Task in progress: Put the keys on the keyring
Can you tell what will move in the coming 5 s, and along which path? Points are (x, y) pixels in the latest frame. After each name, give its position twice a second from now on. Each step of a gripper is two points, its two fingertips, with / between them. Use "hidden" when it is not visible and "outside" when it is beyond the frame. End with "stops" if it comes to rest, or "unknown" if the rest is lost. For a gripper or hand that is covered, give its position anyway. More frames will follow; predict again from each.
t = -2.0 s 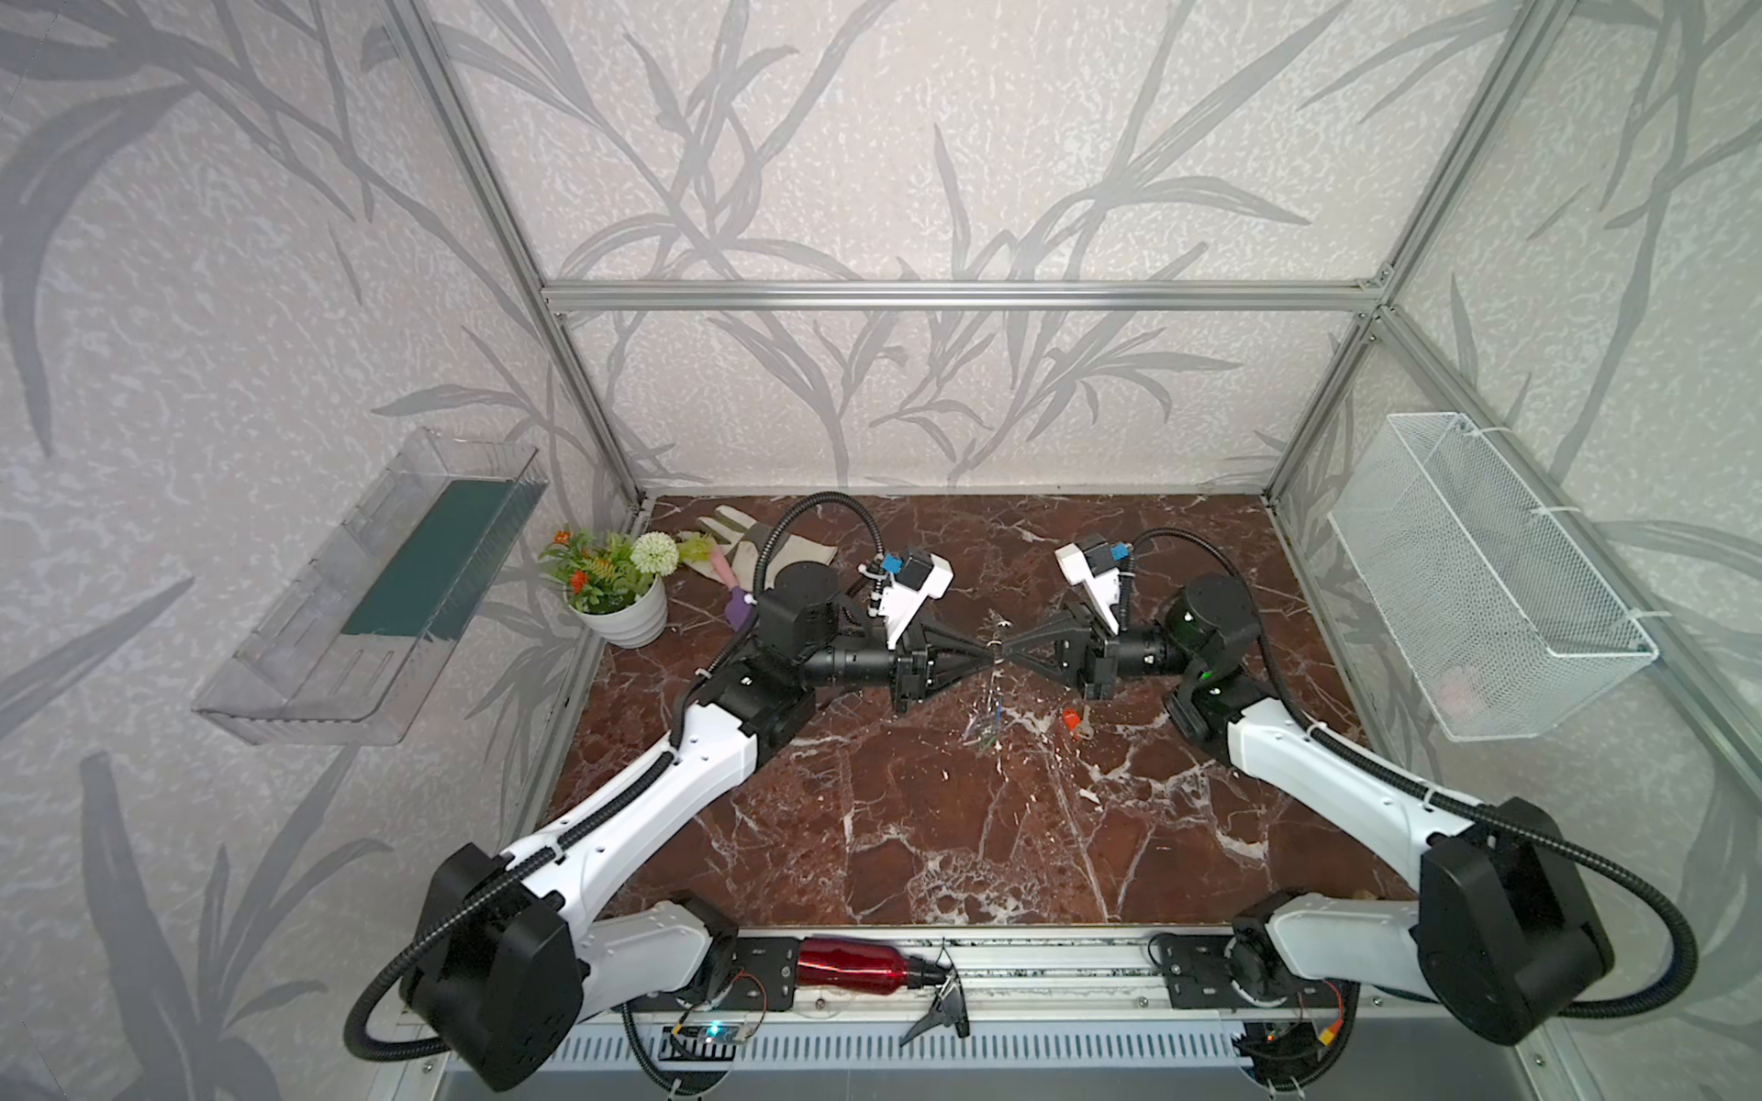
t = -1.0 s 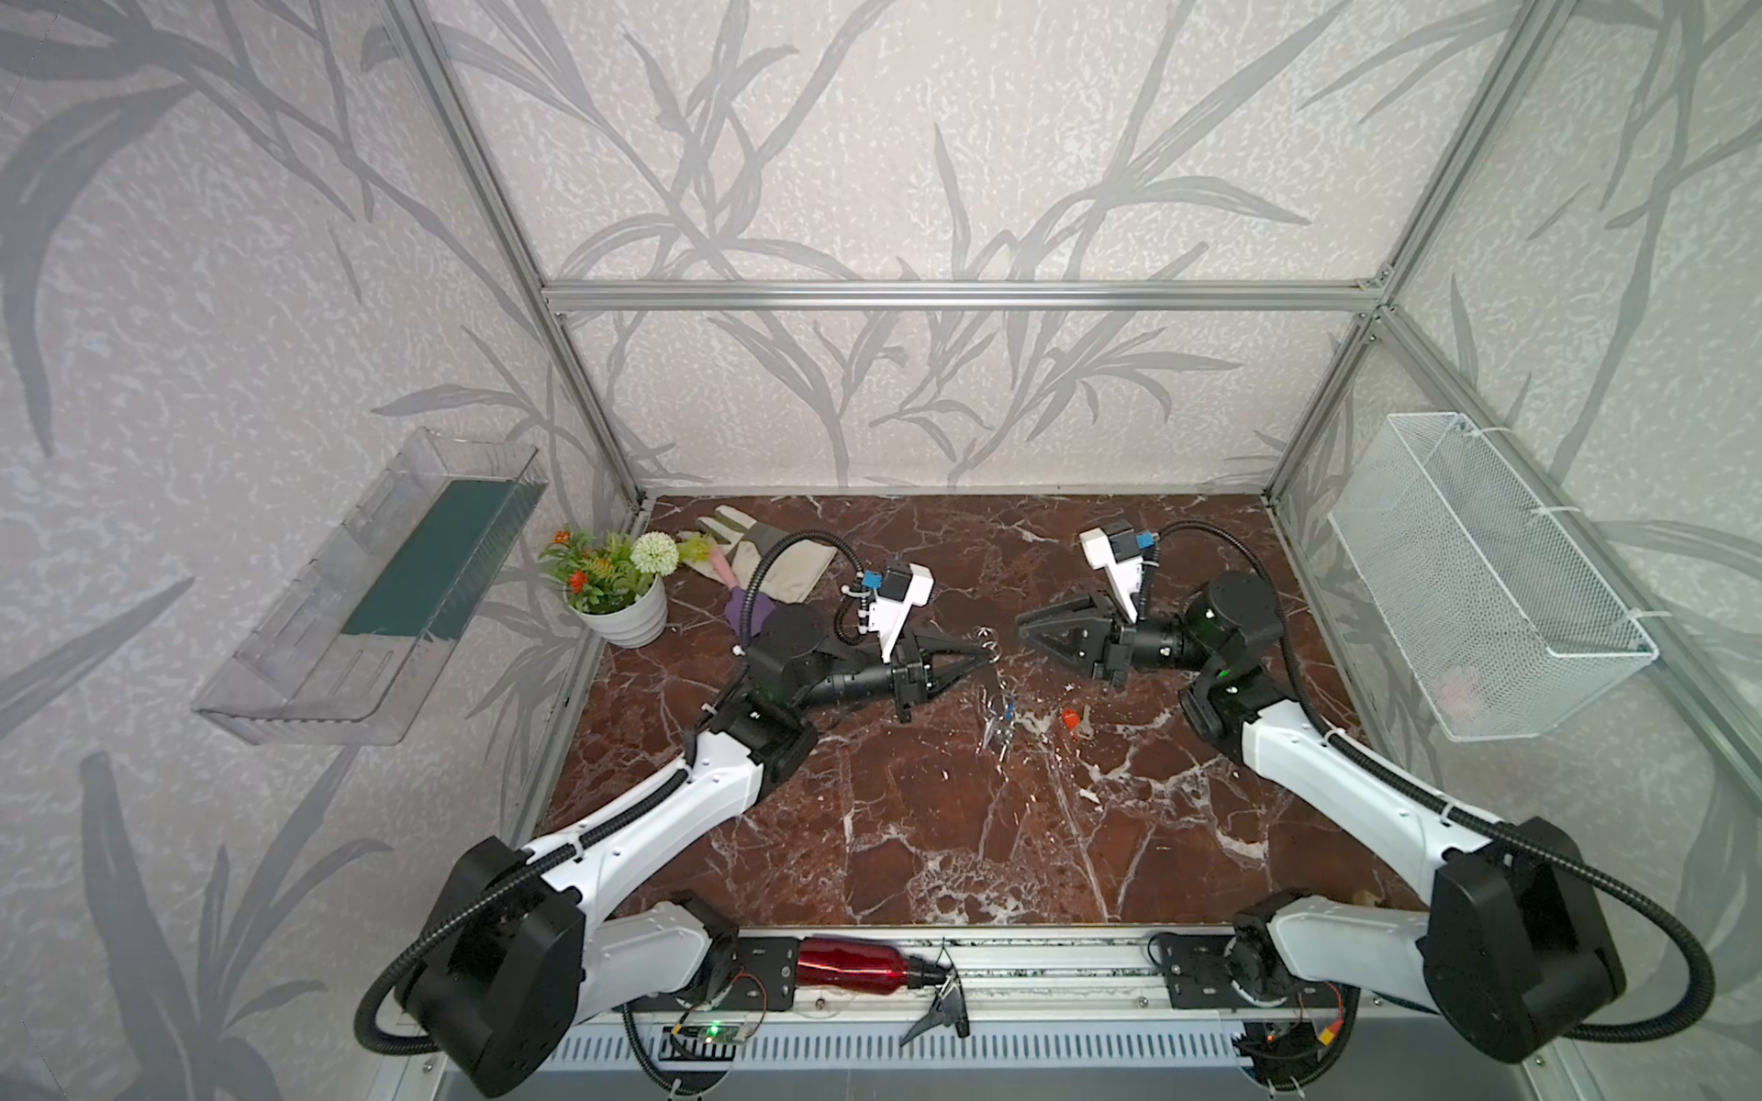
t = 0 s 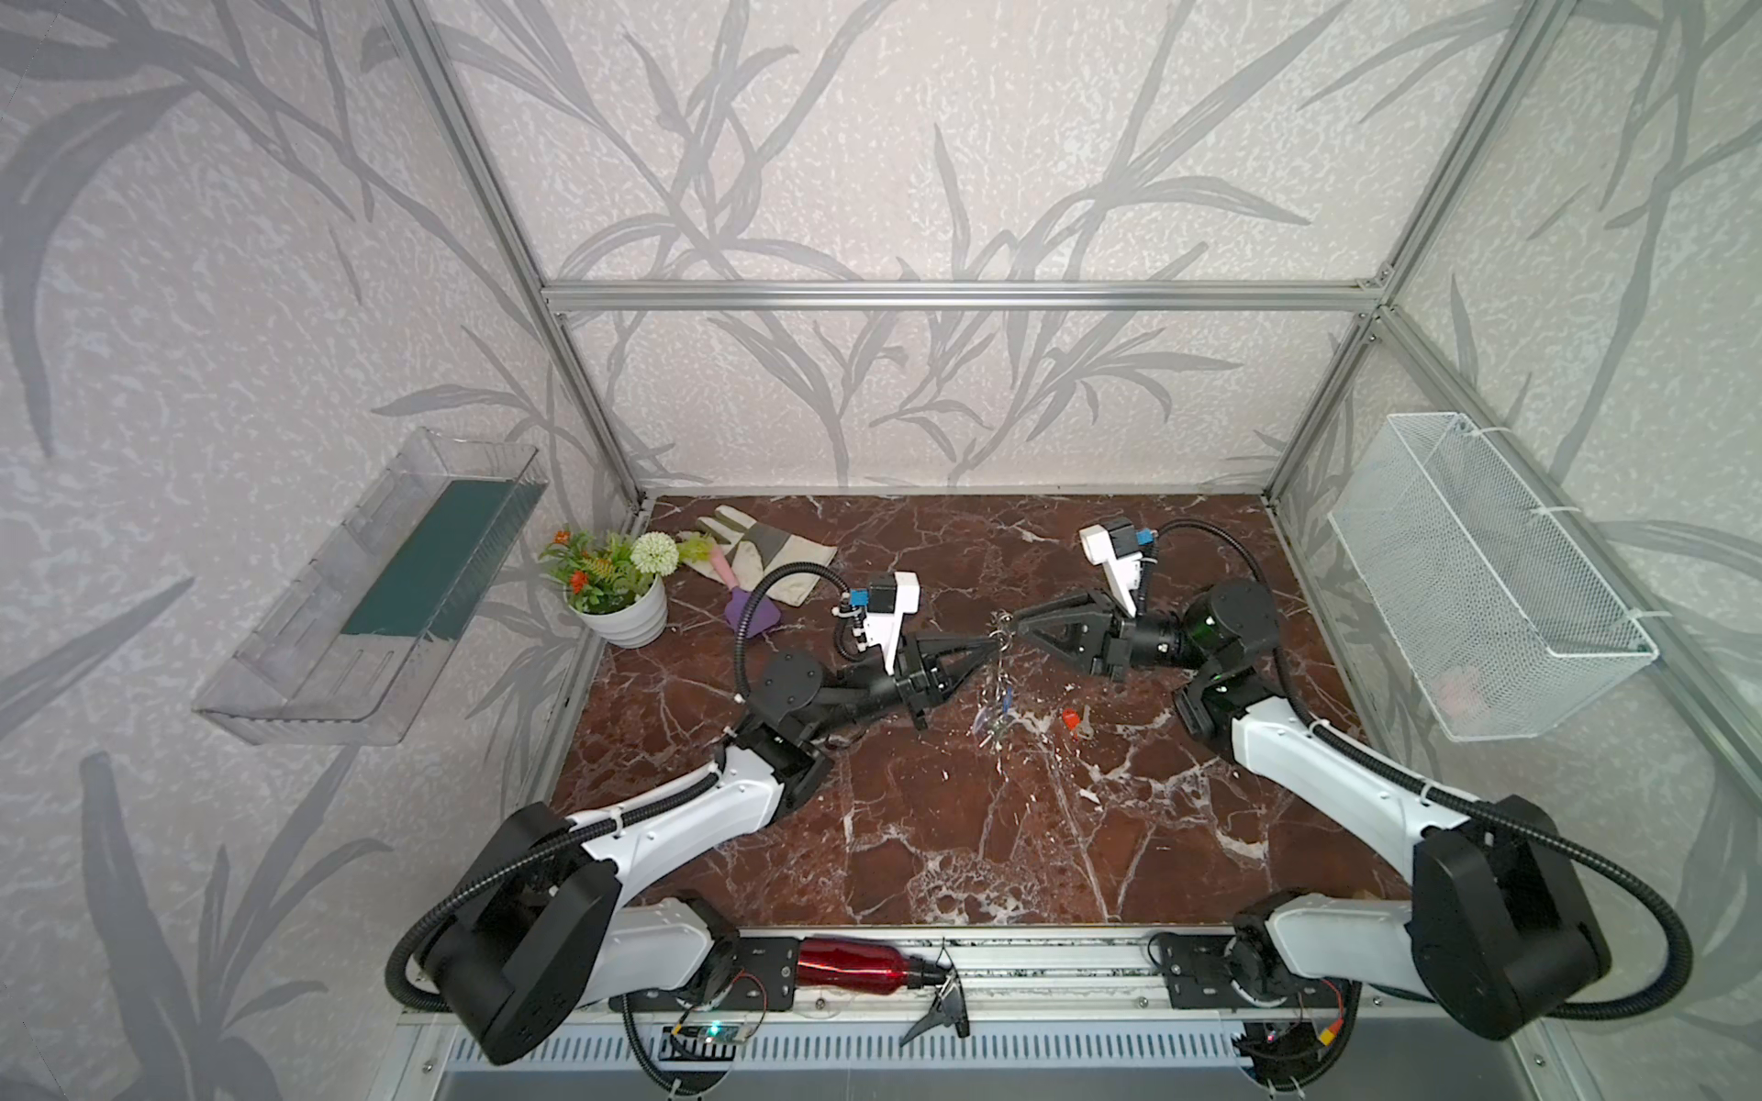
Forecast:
keyring with tagged keys: (997, 691) (999, 691) (997, 693) (997, 690) (974, 700) (970, 705) (972, 707) (978, 735) (979, 738) stops
left gripper: (999, 639)/(999, 647) (999, 639)/(999, 647) (966, 626)/(979, 643) (897, 629)/(933, 656) (872, 644)/(929, 666) (904, 644)/(943, 660) (922, 644)/(950, 658) (946, 661)/(954, 673) (949, 679)/(954, 689) (956, 688)/(960, 701) (967, 694)/(967, 705)
right gripper: (1010, 617)/(1016, 636) (997, 630)/(999, 641) (992, 637)/(993, 645) (997, 635)/(997, 643) (986, 644)/(986, 653) (986, 648)/(986, 657) (986, 655)/(986, 663) (983, 683)/(983, 691) (977, 691)/(977, 699) stops

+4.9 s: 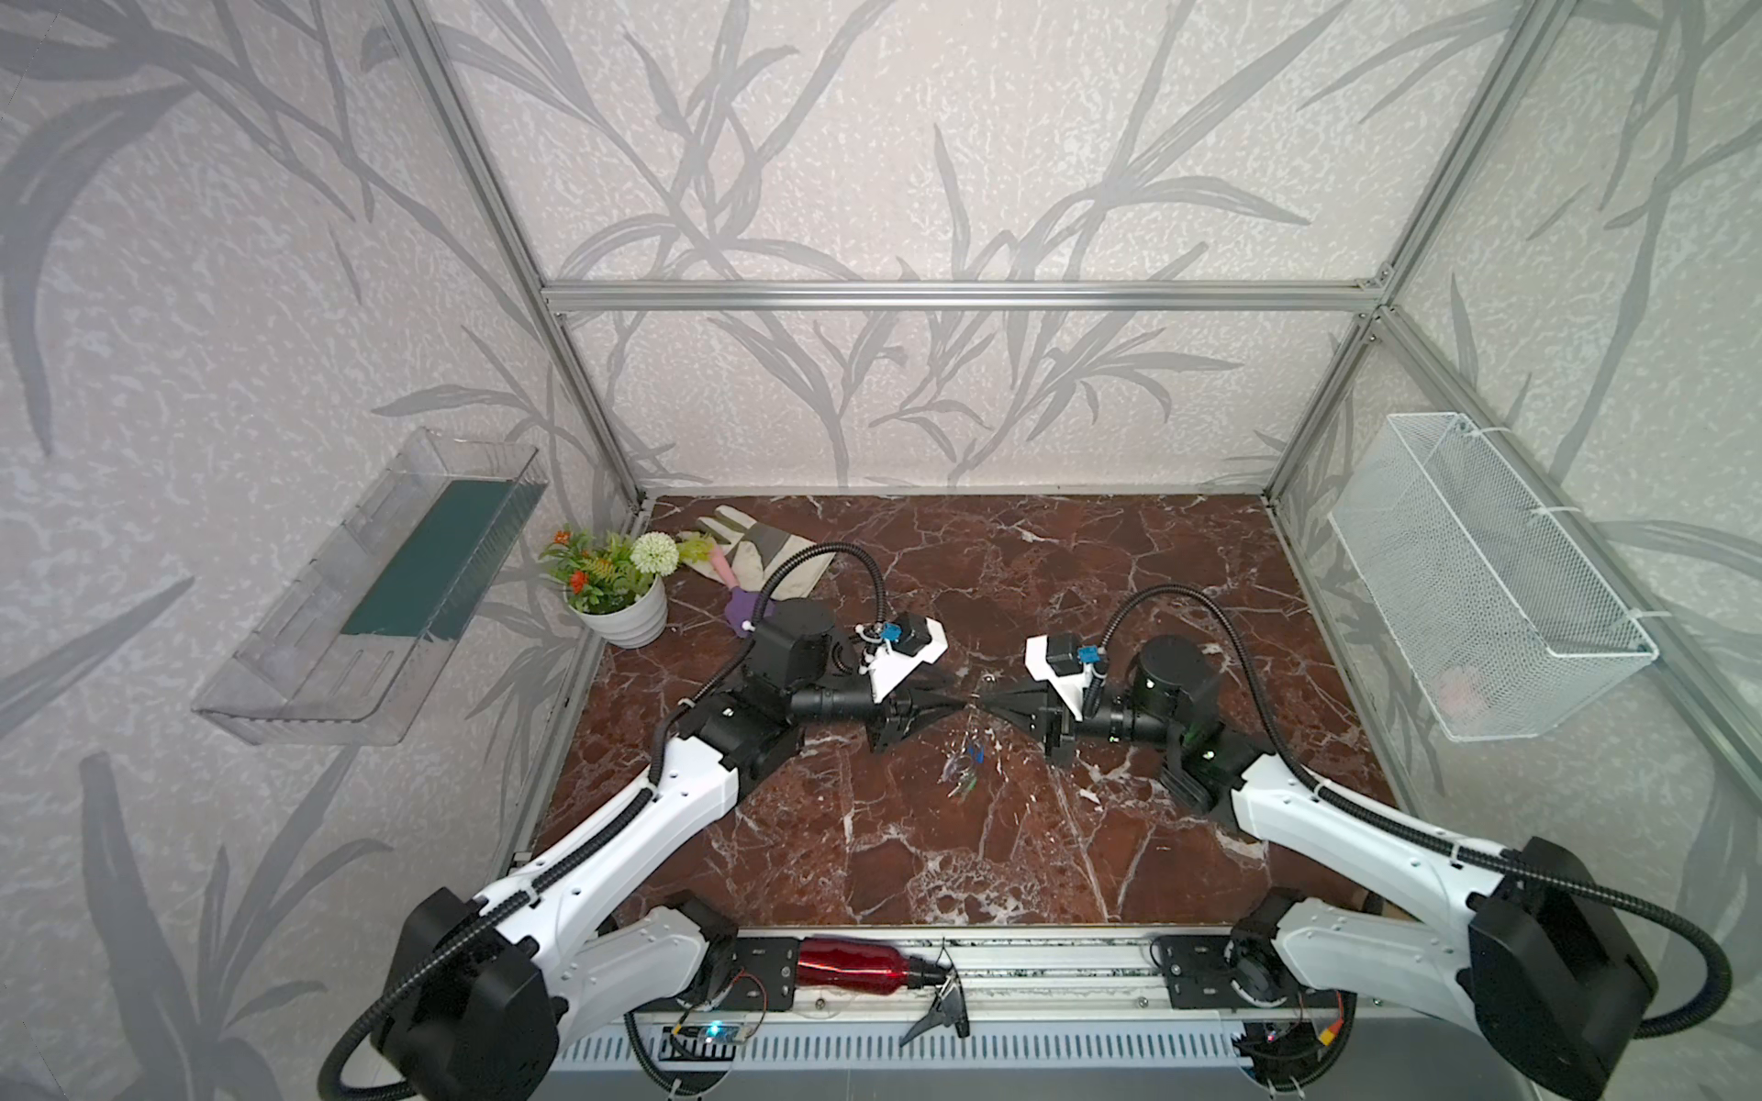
right gripper: (977, 699)/(977, 707) (974, 697)/(976, 707) (979, 688)/(978, 701) (998, 666)/(986, 685) (1016, 644)/(994, 669) (1016, 639)/(997, 663) (1008, 639)/(986, 658) (1010, 648)/(998, 668) (1004, 657)/(1000, 677) (990, 667)/(993, 685) (986, 670)/(988, 684)

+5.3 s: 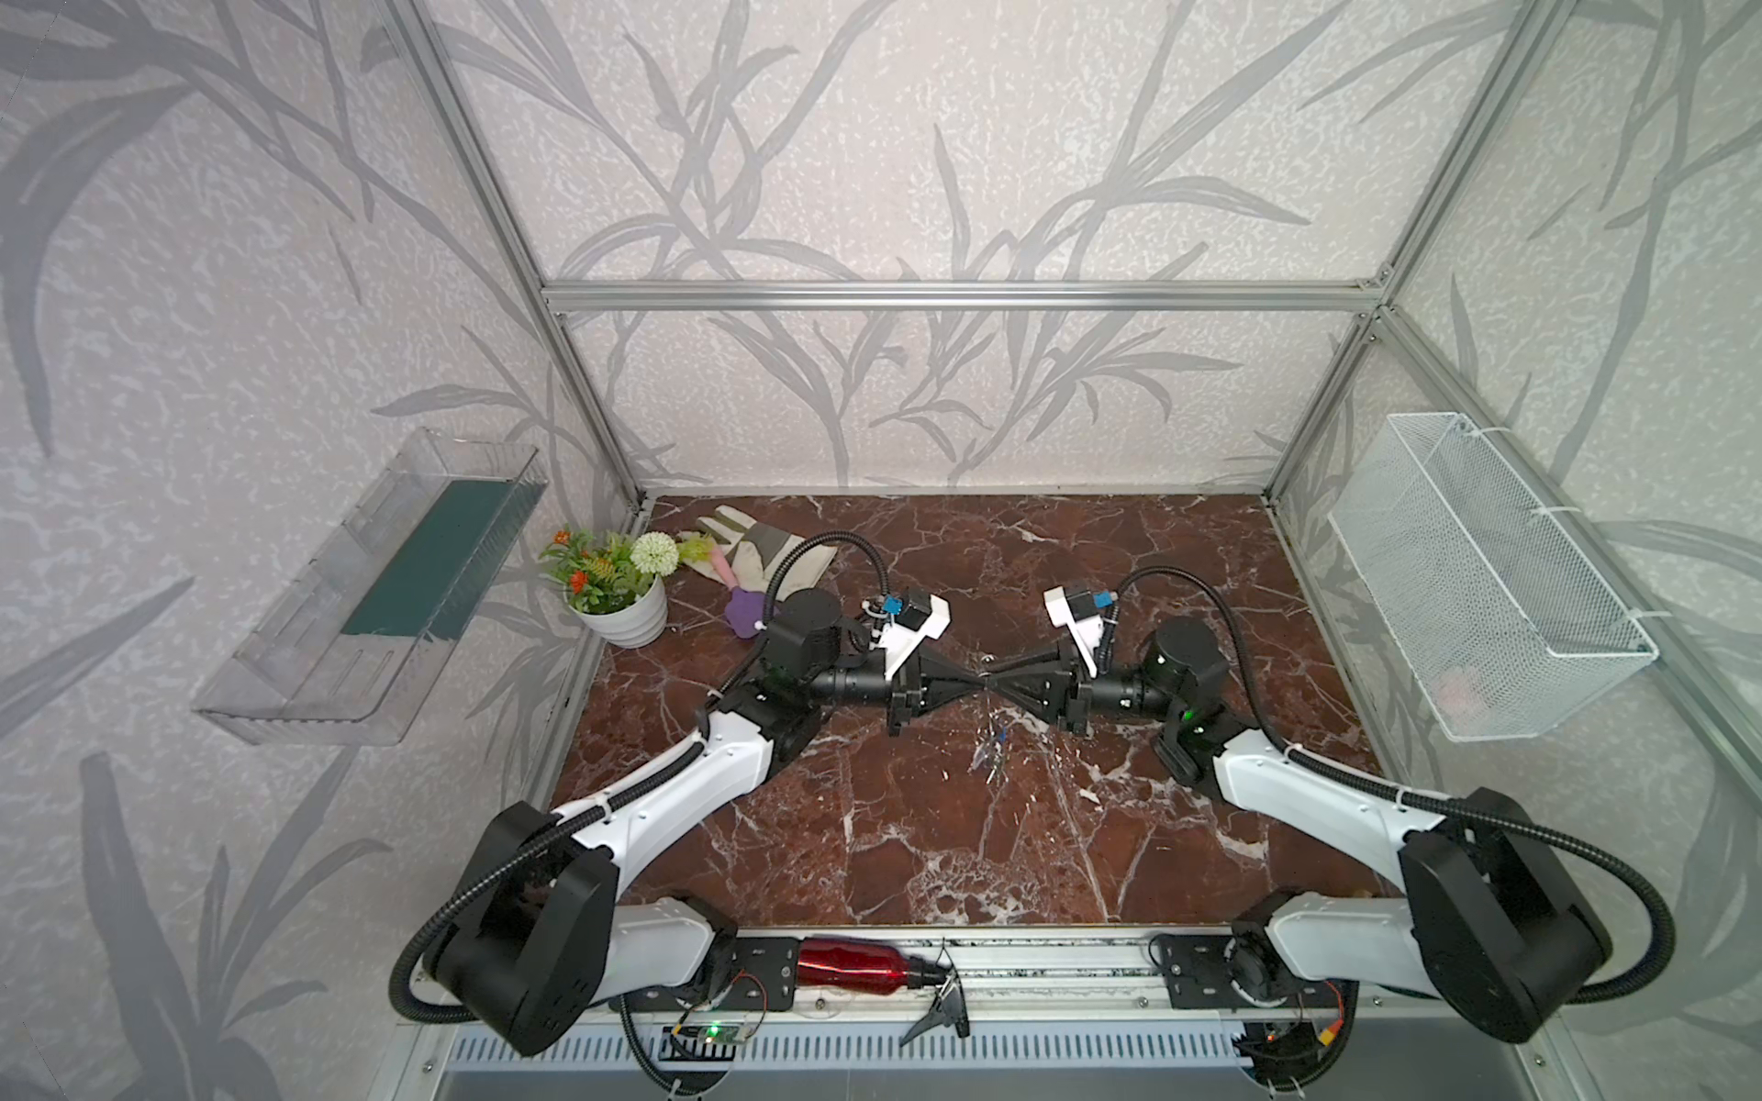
keyring with tagged keys: (988, 724) (987, 723) (987, 722) (1010, 711) (1086, 678) (1127, 663) (1145, 661) (1144, 683) (1145, 695) (1138, 692) (1129, 681)
left gripper: (986, 677)/(986, 685) (978, 667)/(979, 688) (948, 639)/(964, 678) (920, 619)/(947, 644) (975, 656)/(975, 668) (1041, 710)/(1031, 733) (1076, 743)/(1063, 772) (1076, 743)/(1065, 776) (1076, 743)/(1065, 776) (1070, 743)/(1056, 778) (1056, 742)/(1038, 771)
right gripper: (983, 672)/(986, 683) (980, 674)/(982, 683) (982, 673)/(982, 682) (1012, 657)/(1012, 666) (1107, 627)/(1105, 637) (1160, 634)/(1156, 645) (1184, 646)/(1179, 657) (1183, 652)/(1180, 663) (1178, 651)/(1176, 662) stops

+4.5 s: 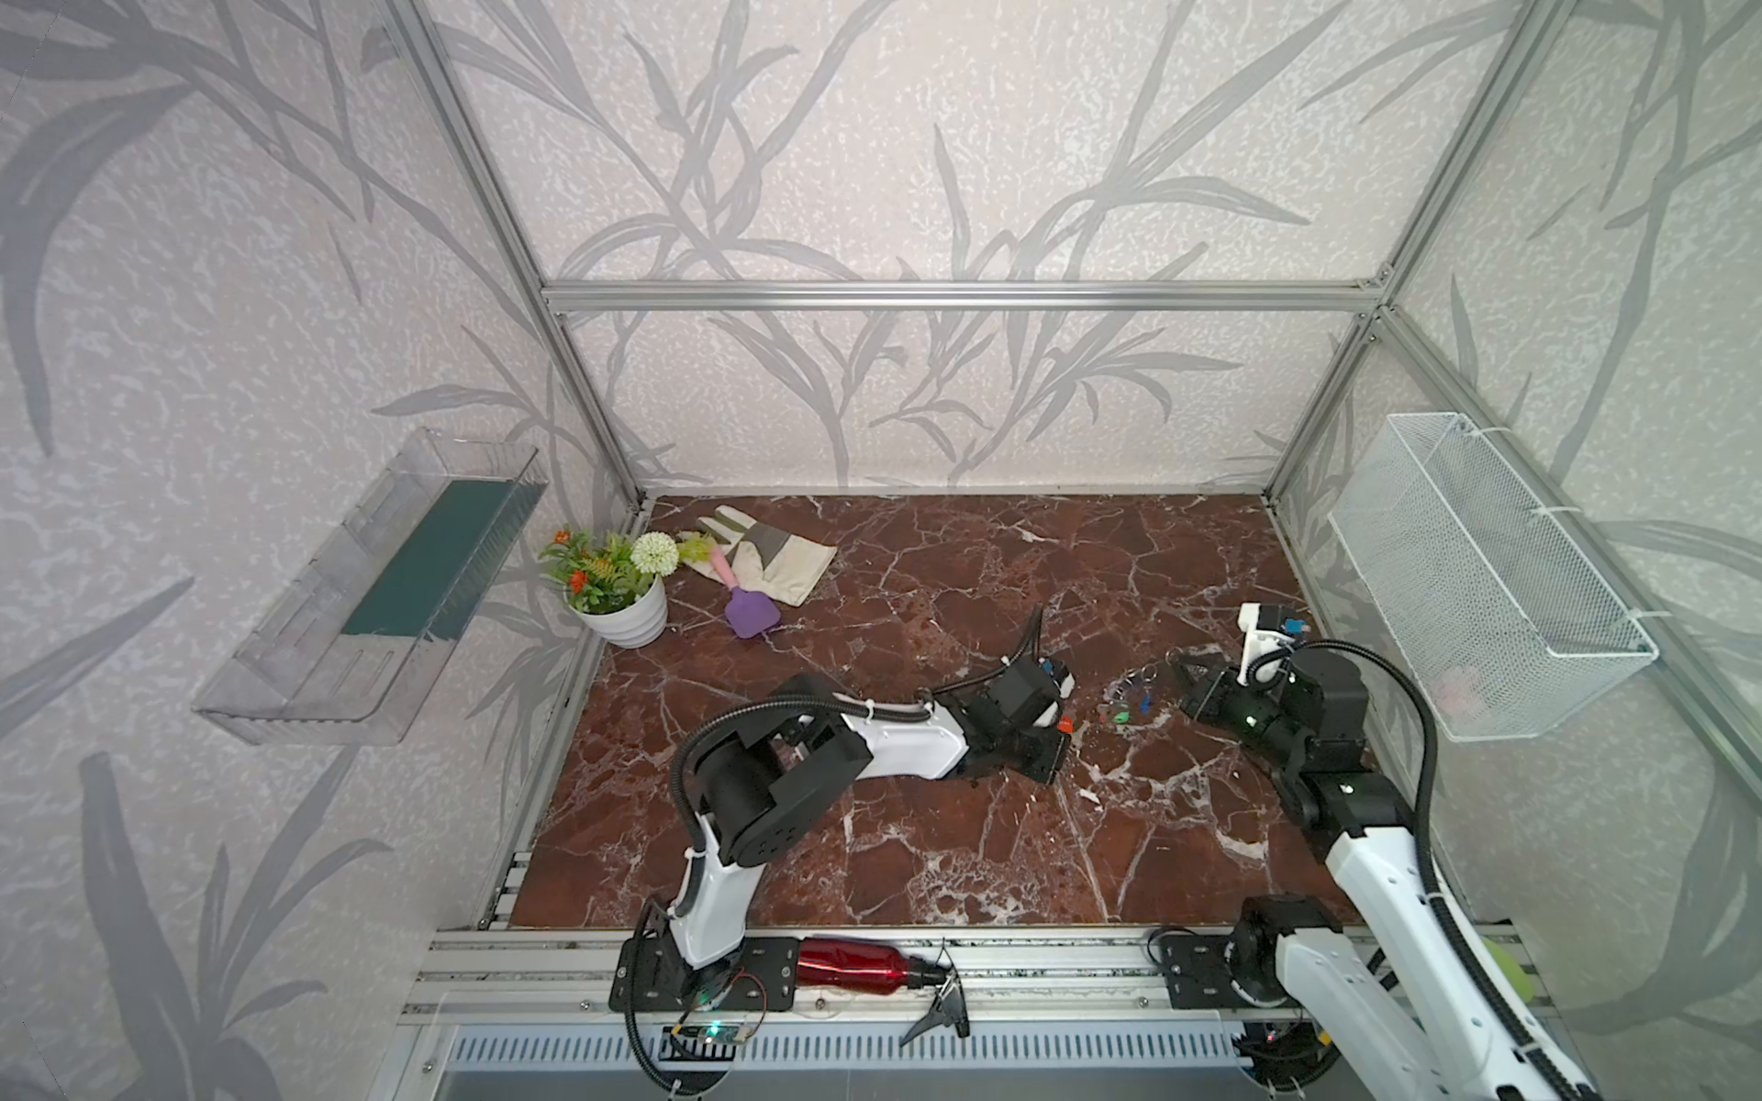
key with red tag: (1068, 724) hidden hidden hidden (1021, 762) (1021, 762) (1021, 762) (1021, 762) hidden hidden (977, 793)
left gripper: (1068, 743)/(1054, 779) (1056, 741)/(1036, 770) (1048, 739)/(1026, 765) (1030, 742)/(1014, 768) (1015, 770)/(1000, 792) (1023, 775)/(1006, 799) (1026, 776)/(1008, 804) (1025, 767)/(1007, 800) (1018, 758)/(1001, 788) (1005, 761)/(989, 786) (986, 766)/(974, 790)

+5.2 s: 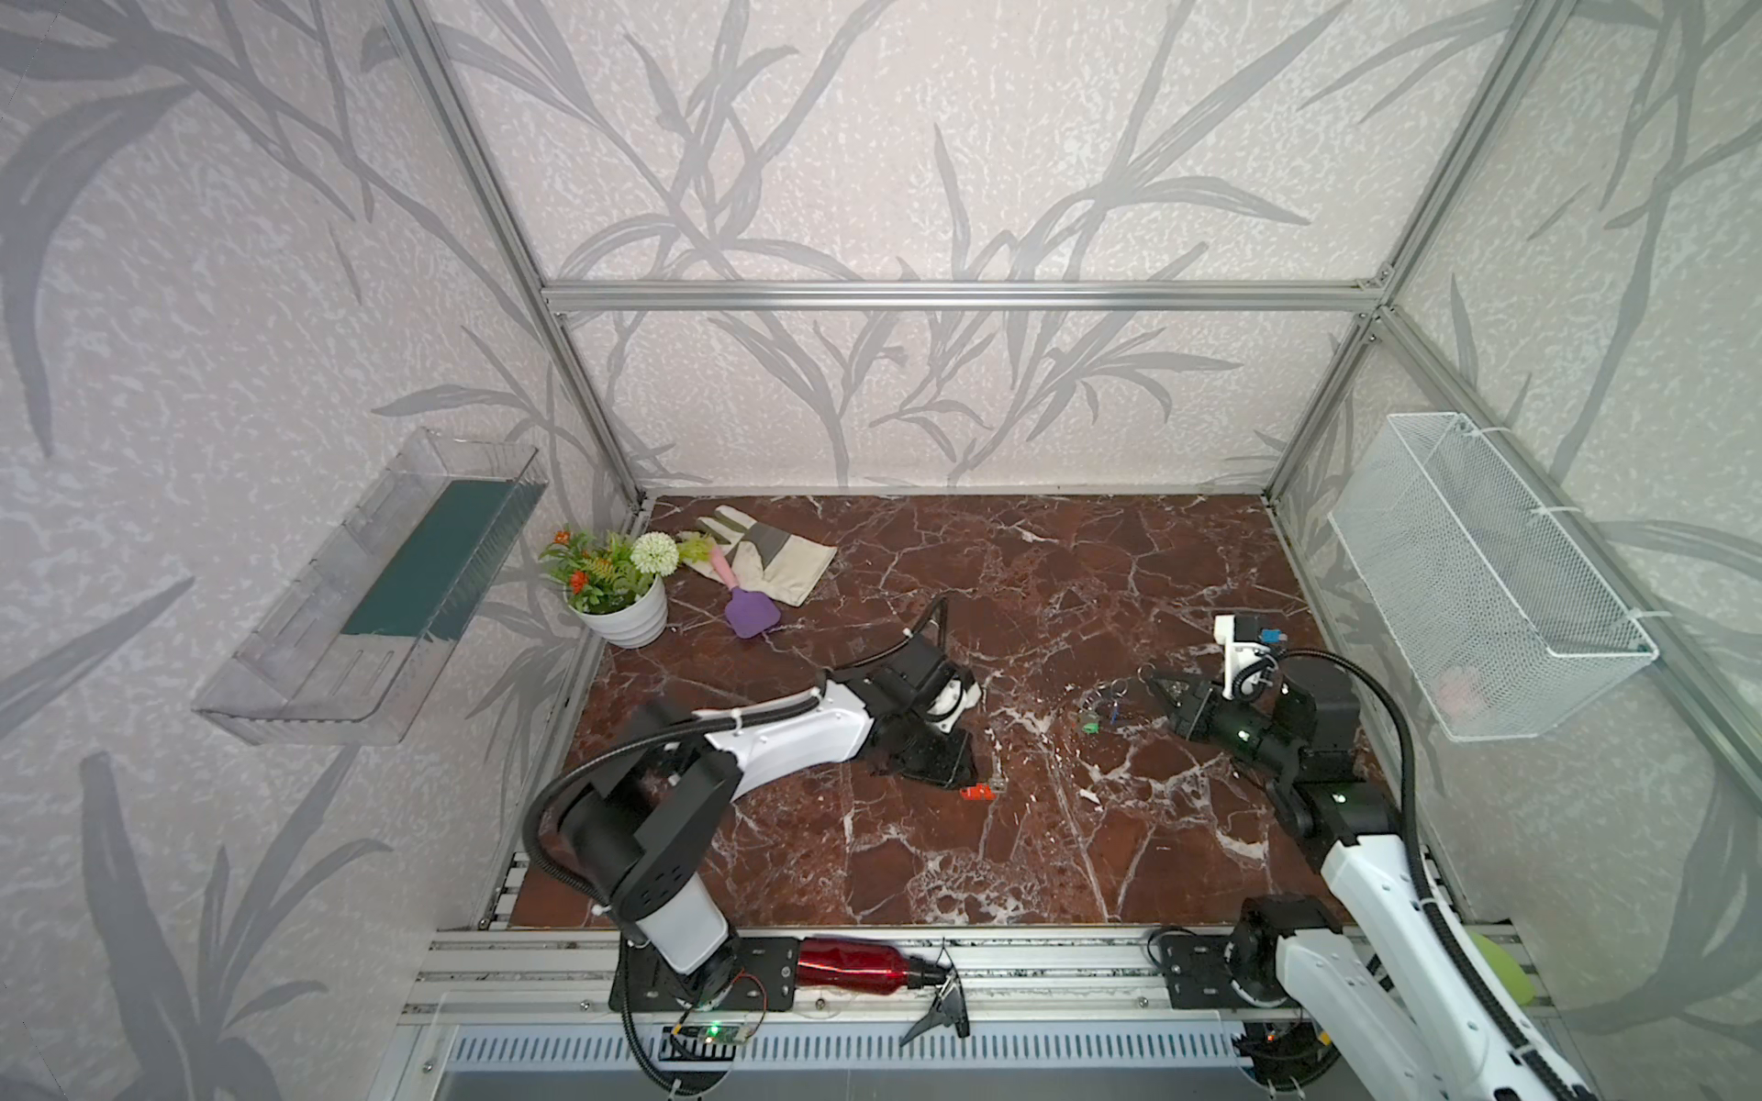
keyring with tagged keys: (1107, 705) (1074, 724) (1081, 731) (1084, 737) (1086, 740) (1089, 739) (1073, 738) (1031, 738) (976, 744) (978, 772) (967, 785)
key with red tag: (977, 793) (977, 793) hidden hidden hidden hidden hidden hidden (947, 753) stops
left gripper: (975, 768)/(966, 790) (986, 787)/(975, 817) (990, 792)/(979, 815) (994, 793)/(983, 813) (998, 791)/(987, 811) (999, 787)/(989, 808) (988, 776)/(980, 793) (959, 749)/(953, 760) (943, 731)/(937, 739) (950, 728)/(944, 737) (960, 734)/(955, 743)
right gripper: (1140, 669)/(1137, 677) (1110, 691)/(1107, 699) (1110, 693)/(1107, 701) (1110, 694)/(1107, 702) (1110, 694)/(1107, 702) (1108, 694)/(1106, 702) (1087, 694)/(1085, 702) (1039, 696)/(1037, 704) (988, 708)/(986, 716) (974, 723)/(974, 731) (972, 729)/(972, 737)

